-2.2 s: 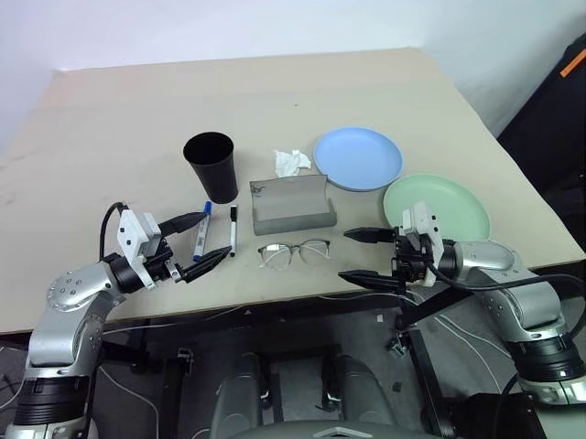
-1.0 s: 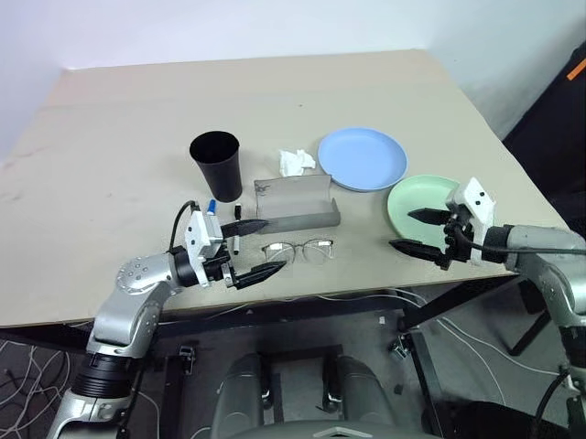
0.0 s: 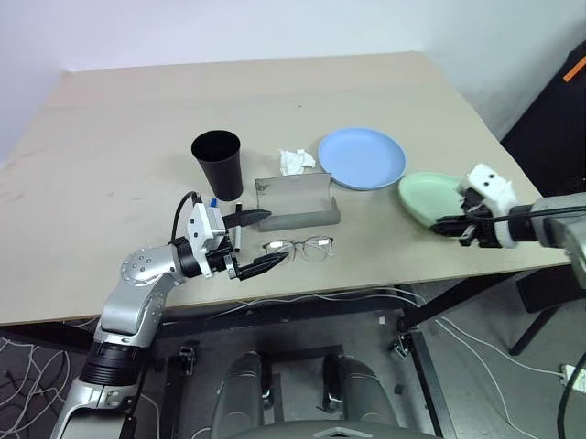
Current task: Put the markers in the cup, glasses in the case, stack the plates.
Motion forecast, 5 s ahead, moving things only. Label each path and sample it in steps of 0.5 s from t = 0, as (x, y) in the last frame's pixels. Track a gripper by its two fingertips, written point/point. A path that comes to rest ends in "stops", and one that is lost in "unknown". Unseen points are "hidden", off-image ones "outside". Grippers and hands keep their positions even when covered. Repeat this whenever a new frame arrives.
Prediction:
green plate: (445, 204) (425, 186) (381, 166) (347, 150) (349, 152) (348, 152) (345, 151) stops
eyeglasses: (299, 249) (297, 250) (294, 250) (291, 250) (291, 250) (289, 249) (286, 249) (285, 250) (283, 251) (283, 251) (288, 244)
gray glasses case: (296, 202) (294, 203) (290, 202) (286, 202) (286, 202) (285, 202) (282, 202) stops
crumpled white tissue: (296, 162) (294, 162) (289, 161) (285, 161) (285, 161) (284, 161) (280, 161) (279, 161) stops
blue-capped marker: (208, 228) (206, 229) (202, 230) (198, 230) (198, 230) (197, 230) (194, 231) stops
left gripper: (272, 213)/(289, 253) (265, 210)/(285, 250) (257, 208)/(280, 246) (251, 207)/(277, 243) (251, 208)/(277, 243) (241, 207)/(267, 242) (223, 213)/(250, 246) (219, 219)/(248, 251) (218, 216)/(250, 247) stops
right gripper: (436, 220)/(428, 229) (417, 198)/(410, 205) (373, 179)/(366, 187) (336, 166)/(330, 176) (335, 155)/(324, 176) (332, 162)/(322, 192) (307, 211)/(307, 233) (284, 222)/(286, 239) (280, 231)/(284, 253) (278, 242)/(281, 254) (283, 239)/(285, 246)

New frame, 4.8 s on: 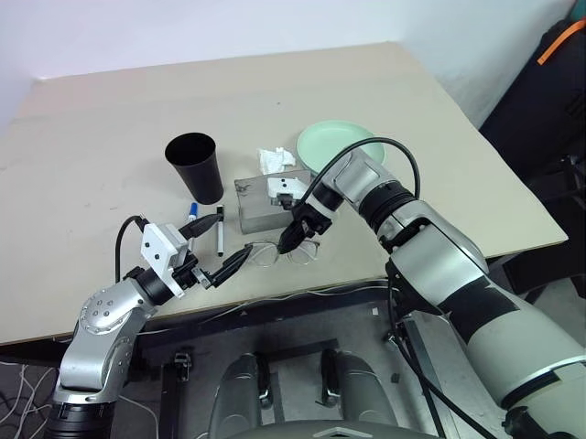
eyeglasses: (283, 252) (296, 232) (279, 195) (283, 201) (286, 207) (286, 205) (286, 203) (287, 207) (286, 210) (286, 213) (287, 218)
right gripper: (277, 248)/(279, 253) (292, 227)/(294, 234) (276, 191)/(277, 198) (279, 203)/(281, 209) (282, 211)/(285, 218) (285, 206)/(287, 221) (287, 200)/(290, 223) (286, 197)/(288, 217) (284, 191)/(284, 202) (287, 189)/(285, 195) (291, 200)/(289, 205)

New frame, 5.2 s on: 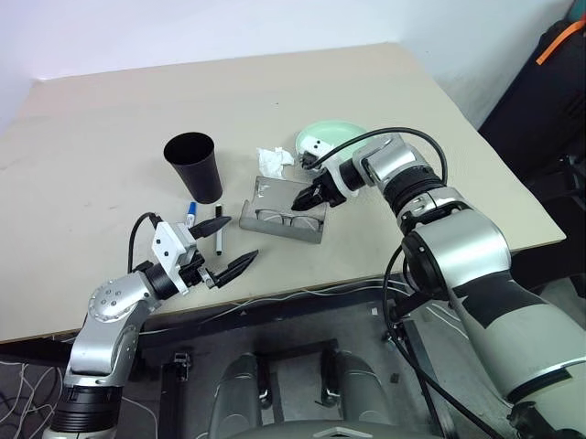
right gripper: (293, 204)/(291, 209) (300, 176)/(298, 180) (309, 152)/(309, 155) (315, 171)/(314, 175) (321, 185)/(319, 188) (324, 187)/(323, 190) (324, 185)/(323, 188) (321, 180)/(317, 183) (307, 161)/(294, 169) (288, 140)/(264, 157) (274, 139)/(257, 164)

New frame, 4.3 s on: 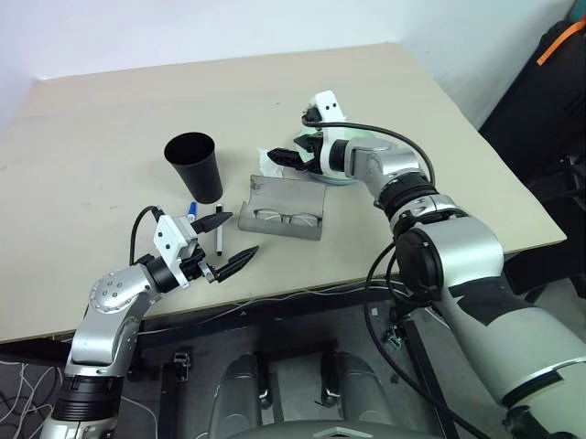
green plate: (339, 149) (339, 149) (339, 149) (340, 151) (343, 153) (349, 155) (358, 156) (368, 157) (375, 158) stops
eyeglasses: (287, 219) (287, 219) (287, 219) (288, 219) (290, 219) (294, 220) (299, 221) (305, 222) (309, 223) stops
gray glasses case: (283, 209) (283, 209) (283, 209) (284, 209) (286, 209) (291, 210) (297, 211) (302, 212) (307, 213) stops
crumpled white tissue: (274, 163) (273, 162) (273, 161) (275, 162) (277, 163) (283, 165) (290, 164) (297, 163) (303, 165) (317, 155) (361, 125)
blue-capped marker: (188, 232) (188, 232) (188, 232) (189, 232) (192, 231) (197, 230) (202, 229) (208, 227) (212, 225) stops
left gripper: (233, 213)/(259, 246) (228, 216)/(256, 248) (223, 219)/(253, 250) (217, 210)/(249, 240) (214, 204)/(247, 234) (212, 198)/(245, 228) (212, 200)/(245, 229) (212, 202)/(245, 231) (211, 204)/(244, 232) (211, 204)/(244, 232) (215, 199)/(247, 229)
right gripper: (293, 140)/(267, 154) (280, 139)/(260, 161) (266, 139)/(253, 168) (276, 139)/(257, 162) (288, 139)/(265, 156) (299, 138)/(272, 148) (300, 143)/(278, 153) (301, 147)/(284, 158) (303, 158)/(294, 165) (311, 154)/(304, 160) (357, 115)/(350, 122)

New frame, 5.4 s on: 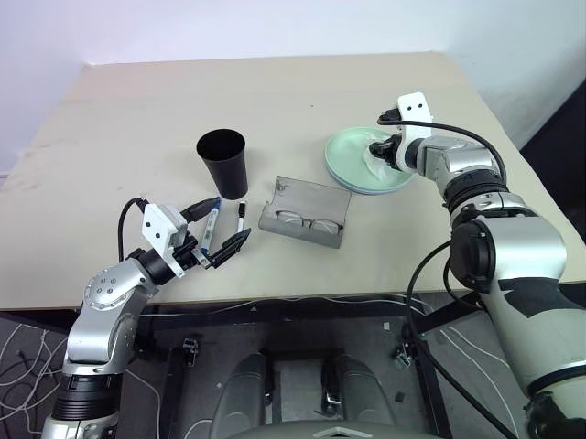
gray glasses case: (306, 212) (305, 212) (305, 212) (304, 213) (300, 219) (298, 224) (299, 225) (302, 225) stops
left gripper: (220, 199)/(251, 229) (220, 201)/(250, 229) (220, 202)/(250, 230) (220, 203)/(251, 232) (220, 198)/(252, 228) (212, 192)/(245, 221) (198, 190)/(233, 214) (170, 203)/(215, 203) (178, 218)/(219, 219) (186, 223)/(221, 225) (197, 225)/(212, 225)
right gripper: (375, 145)/(369, 148) (341, 141)/(337, 146) (309, 150)/(306, 155) (309, 169)/(306, 174) (300, 186)/(298, 191) (284, 217)/(283, 223) (292, 194)/(292, 198) (301, 184)/(300, 187) (311, 163)/(311, 167) (323, 162)/(323, 166) (333, 160)/(333, 164)

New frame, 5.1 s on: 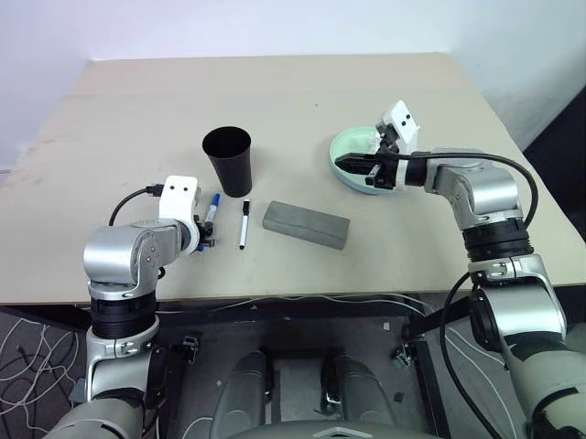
blue-capped marker: (208, 222) (187, 185) (158, 116) (184, 81) (218, 72) (231, 96) (240, 101) (242, 108) (242, 115) (246, 138) hidden
left gripper: (200, 225)/(210, 225) (182, 191)/(191, 191) (154, 127)/(165, 128) (179, 94)/(191, 95) (212, 84)/(224, 87) (225, 106)/(235, 109) (234, 110)/(244, 113) (236, 117)/(246, 120) (234, 116)/(246, 121) (232, 115)/(248, 123) (223, 108)/(256, 125)
right gripper: (335, 160)/(335, 164) (333, 159)/(333, 162) (329, 158)/(328, 161) (330, 149)/(329, 154) (334, 136)/(332, 142) (338, 140)/(337, 145) (339, 143)/(338, 148) stops

